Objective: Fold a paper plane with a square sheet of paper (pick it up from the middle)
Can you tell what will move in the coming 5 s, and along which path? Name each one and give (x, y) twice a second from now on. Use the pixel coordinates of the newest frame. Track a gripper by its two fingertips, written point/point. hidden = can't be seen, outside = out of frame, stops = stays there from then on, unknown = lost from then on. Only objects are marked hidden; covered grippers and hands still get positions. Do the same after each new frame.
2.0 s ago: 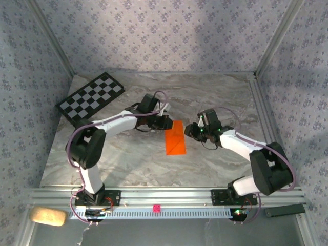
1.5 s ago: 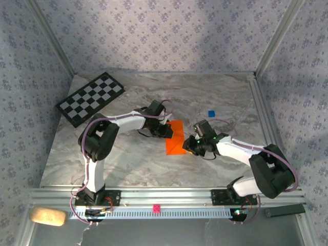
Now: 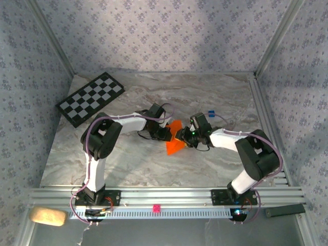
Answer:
orange folded paper: (175, 137) (175, 137) (176, 136) (182, 130) (187, 124) hidden (195, 130) (194, 131) (185, 131) (176, 136) (174, 137)
robot's left gripper: (170, 141)/(171, 141) (170, 141)/(171, 141) (170, 140)/(172, 140) (158, 126)/(165, 127) (133, 117)/(150, 120) (128, 119)/(145, 119) (124, 120)/(142, 121) (123, 122)/(141, 122) (114, 126)/(131, 122) (107, 128)/(121, 122) (123, 122)/(133, 119)
robot's right gripper: (176, 138)/(181, 141) (178, 136)/(181, 139) (179, 136)/(179, 136) (186, 127)/(187, 128) (191, 124)/(191, 124) (195, 126)/(195, 126) (193, 128)/(193, 128) (193, 128)/(194, 128) (186, 126)/(186, 125) (169, 137)/(171, 136) (170, 126)/(178, 126)

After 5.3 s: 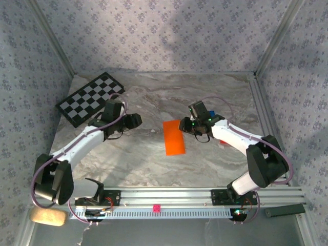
robot's left gripper: (133, 123)/(140, 121) (146, 130)/(153, 127) (156, 131)/(163, 129) (160, 135)/(165, 133) (162, 137)/(166, 134) stops
robot's right gripper: (181, 127)/(186, 129) (181, 136)/(182, 136) (179, 138)/(180, 138) stops

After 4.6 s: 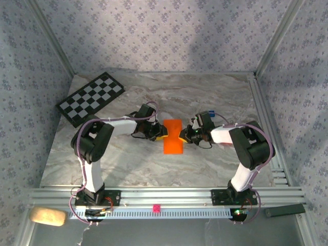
robot's left gripper: (163, 138)/(167, 136) (163, 138)/(167, 136) (164, 138)/(167, 136) (164, 138)/(168, 135) (165, 139)/(167, 136) (164, 138)/(165, 138) (162, 136)/(162, 135) (160, 137)/(161, 137) (160, 138)/(160, 137) (160, 138)/(160, 137) (152, 138)/(158, 133)
robot's right gripper: (179, 137)/(180, 138) (179, 138)/(180, 138) (179, 137)/(180, 138) (179, 137)/(180, 138) (179, 137)/(180, 138) (179, 137)/(182, 140) (172, 138)/(179, 138) (158, 154)/(164, 147) (162, 151)/(165, 146) (165, 149)/(165, 149) (164, 149)/(164, 149)

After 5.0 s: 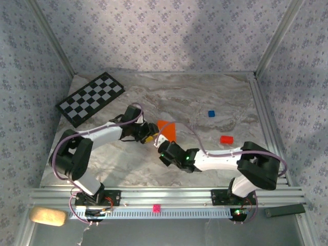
orange folded paper: (167, 137) (164, 139) (163, 142) stops
robot's left gripper: (153, 138)/(159, 133) (150, 122)/(155, 118) (160, 127)/(163, 126) (161, 135)/(164, 134) stops

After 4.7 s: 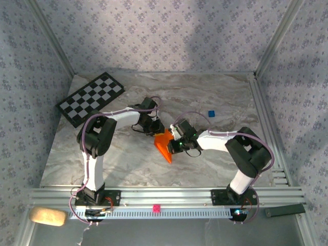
robot's left gripper: (161, 135)/(163, 134) (161, 134)/(164, 133) (156, 127)/(161, 126) (160, 141)/(160, 141) (161, 143)/(161, 143) (161, 145)/(161, 145) stops
robot's right gripper: (169, 149)/(169, 149) (169, 149)/(169, 149) (169, 149)/(169, 149) (168, 148)/(168, 148) (167, 148)/(167, 148) (167, 148)/(167, 148) (167, 148)/(167, 148) (167, 145)/(172, 145) (162, 154)/(163, 154) (159, 154)/(159, 154) (161, 157)/(161, 157)

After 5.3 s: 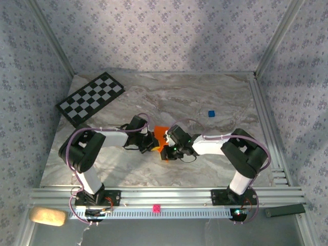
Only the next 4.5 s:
robot's left gripper: (159, 147)/(159, 147) (159, 147)/(159, 147) (159, 147)/(159, 147) (159, 146)/(159, 146) (159, 146)/(159, 145) (164, 144)/(165, 143) (161, 148)/(162, 147) (155, 145)/(156, 144) (149, 139)/(150, 138) (158, 143)/(159, 143)
robot's right gripper: (162, 158)/(163, 158) (166, 163)/(167, 163) (164, 152)/(165, 153) (162, 152)/(163, 152) (165, 155)/(165, 156) stops

